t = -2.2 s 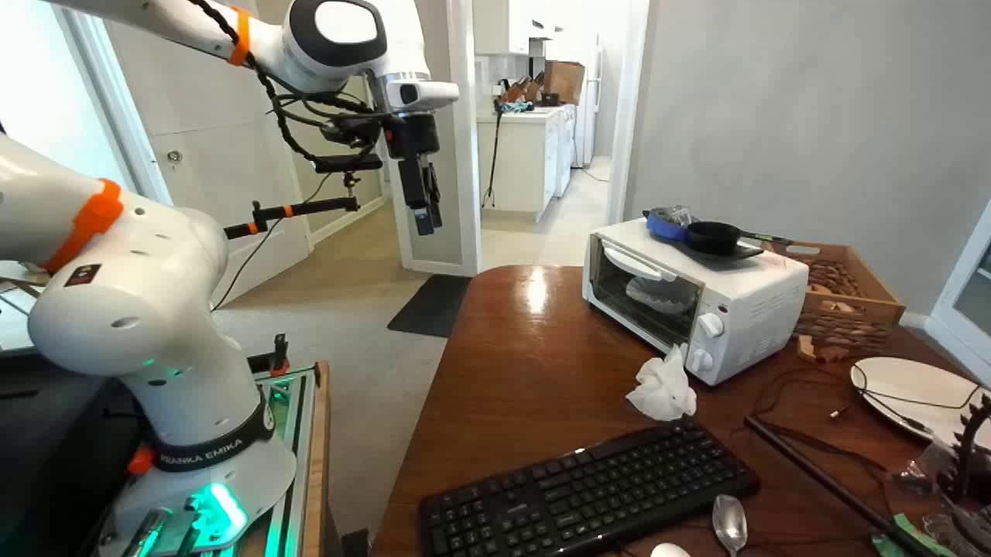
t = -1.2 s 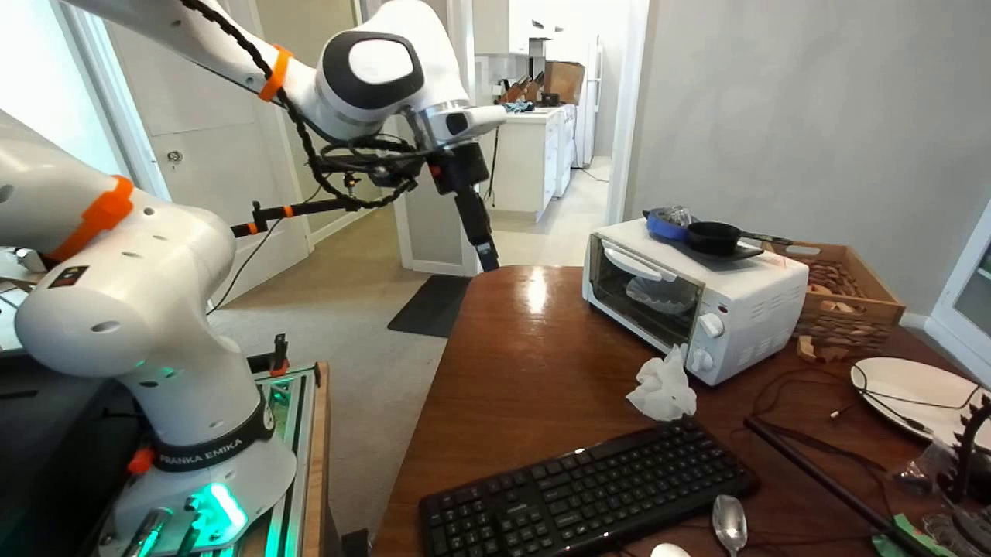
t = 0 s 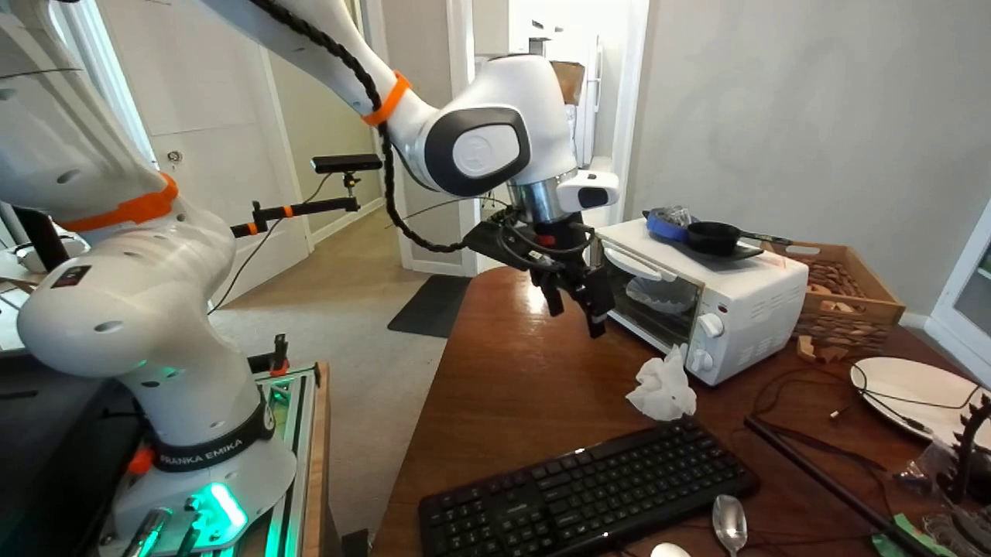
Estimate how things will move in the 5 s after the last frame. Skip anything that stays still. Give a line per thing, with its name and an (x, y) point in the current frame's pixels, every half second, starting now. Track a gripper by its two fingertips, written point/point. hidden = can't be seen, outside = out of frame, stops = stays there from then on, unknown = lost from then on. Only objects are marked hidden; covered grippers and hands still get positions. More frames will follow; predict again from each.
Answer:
gripper: (597, 334)/(559, 315) (673, 343)/(617, 336) (684, 344)/(631, 341) (693, 378)/(641, 368) (682, 393)/(645, 383) (666, 394)/(660, 392) (669, 397)/(658, 393) (692, 385)/(650, 374) (692, 376)/(643, 363) (691, 395)/(654, 383) (678, 399)/(665, 395)

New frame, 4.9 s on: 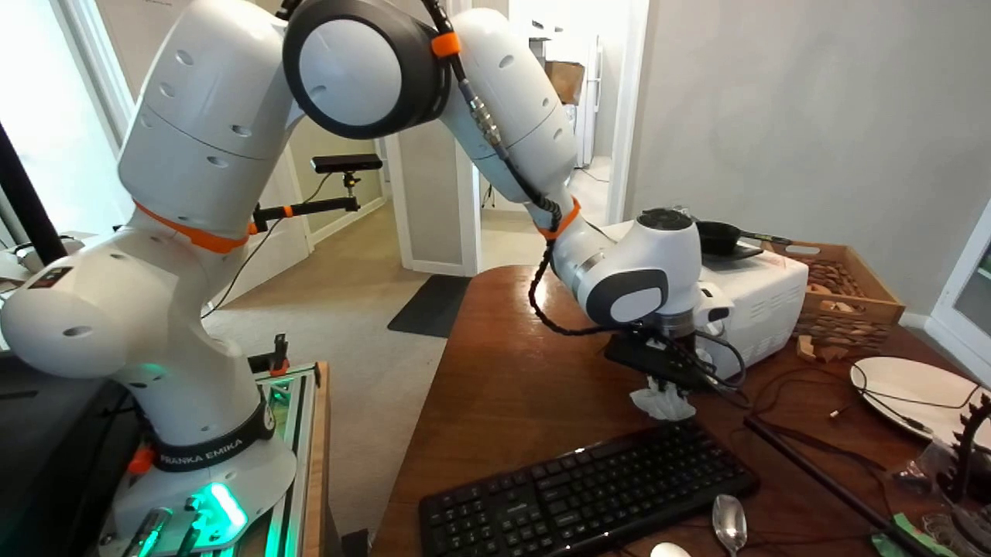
crumpled white tissue: (663, 396) (686, 391) (760, 429) (867, 507) hidden (678, 546) hidden hidden hidden hidden hidden
gripper: (680, 399)/(663, 393) (692, 385)/(690, 385) (775, 422)/(772, 421) (886, 523)/(882, 519) outside (742, 548)/(733, 506) (722, 477)/(713, 452) (688, 352)/(662, 342) (652, 308)/(626, 299) (616, 303)/(610, 288) (559, 294)/(574, 271)

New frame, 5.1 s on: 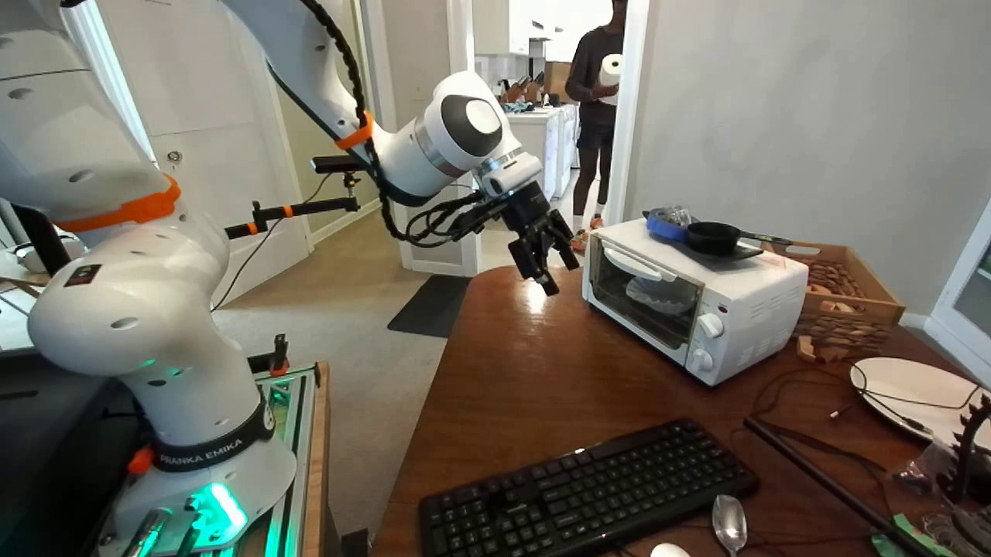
glass toaster oven door with white handle: (641, 291) (641, 291) (641, 291) (641, 291) (641, 291) (641, 291) (641, 291) (634, 297) (618, 317) (607, 334) (603, 340)
gripper: (557, 292)/(574, 269) (569, 290)/(595, 262) (572, 284)/(605, 255) (577, 272)/(618, 247) (597, 276)/(640, 257) (602, 276)/(644, 259) (601, 281)/(642, 264) (589, 290)/(630, 274) (543, 313)/(585, 304) (494, 317)/(533, 318) (506, 307)/(543, 297)

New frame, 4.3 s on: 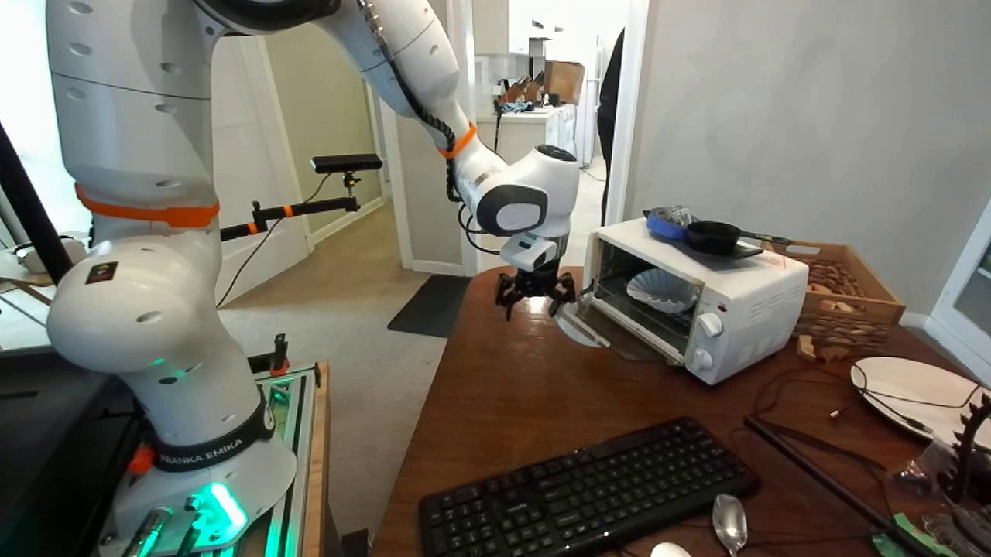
gripper: (509, 319)/(550, 317) (501, 311)/(540, 307) (500, 313)/(536, 300) (499, 320)/(528, 304) (506, 319)/(531, 303) (553, 337)/(561, 324) (629, 301)/(615, 302) (628, 284)/(603, 287) (637, 279)/(606, 288) (642, 280)/(611, 290) (644, 289)/(611, 300)

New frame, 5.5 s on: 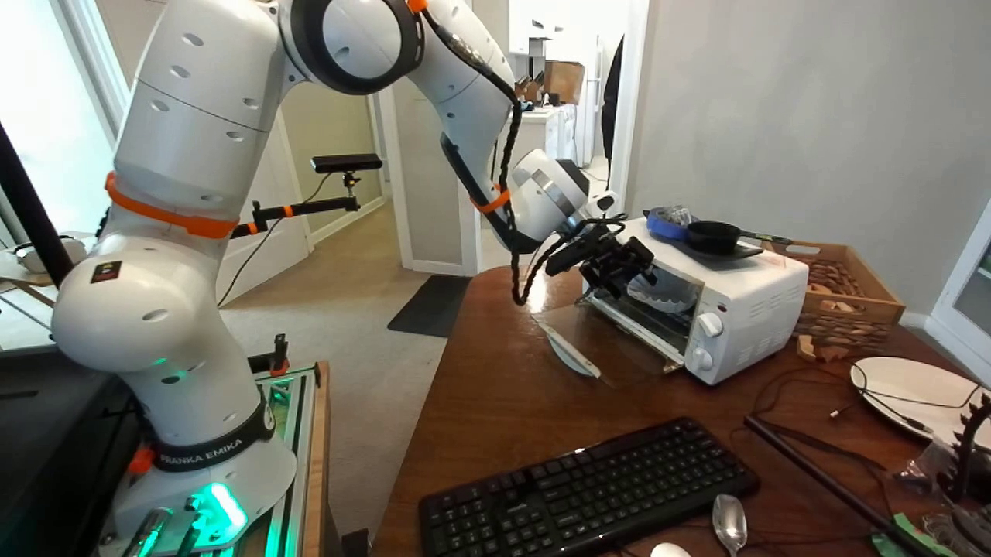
white fluted paper coffee filter: (661, 291) (663, 291) (664, 289) (663, 289) (661, 288) (645, 297) (601, 325) (553, 374) (473, 450) (382, 525) (461, 551)
gripper: (654, 282)/(620, 296) (649, 293)/(622, 304) (635, 301)/(626, 305) (645, 296)/(626, 304) (629, 298)/(625, 300) (621, 277)/(620, 278) (574, 300)/(574, 301) (522, 333)/(522, 333) (475, 395)/(475, 395) (403, 463)/(403, 463) (456, 518)/(456, 519)

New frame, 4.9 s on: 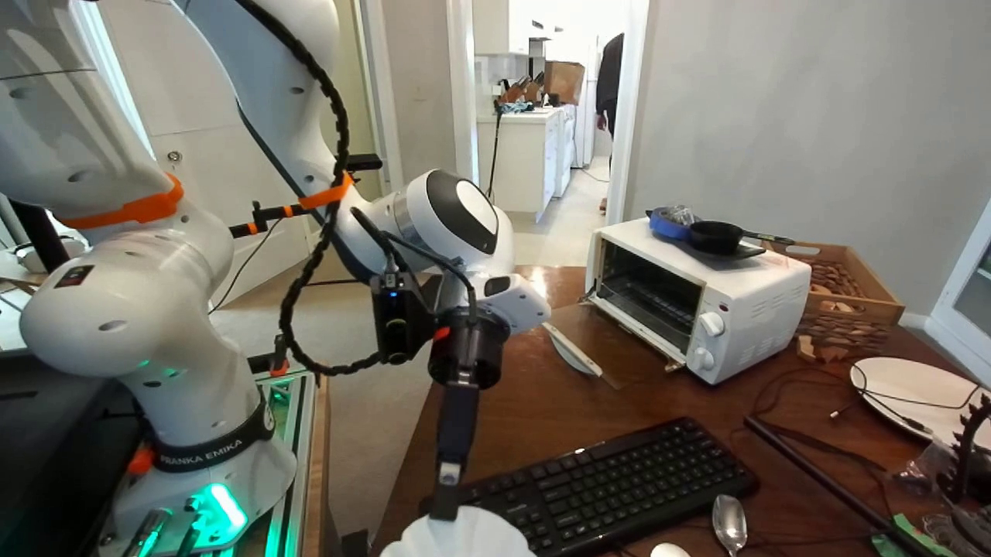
white fluted paper coffee filter: (458, 551) (477, 549) (482, 554) hidden hidden hidden hidden hidden hidden hidden hidden
gripper: (447, 515)/(447, 516) (467, 517)/(467, 518) (470, 533)/(469, 534) outside outside outside (537, 468)/(513, 501) (628, 347)/(604, 408) (672, 251)/(650, 315) (681, 228)/(651, 284) (662, 212)/(635, 267)

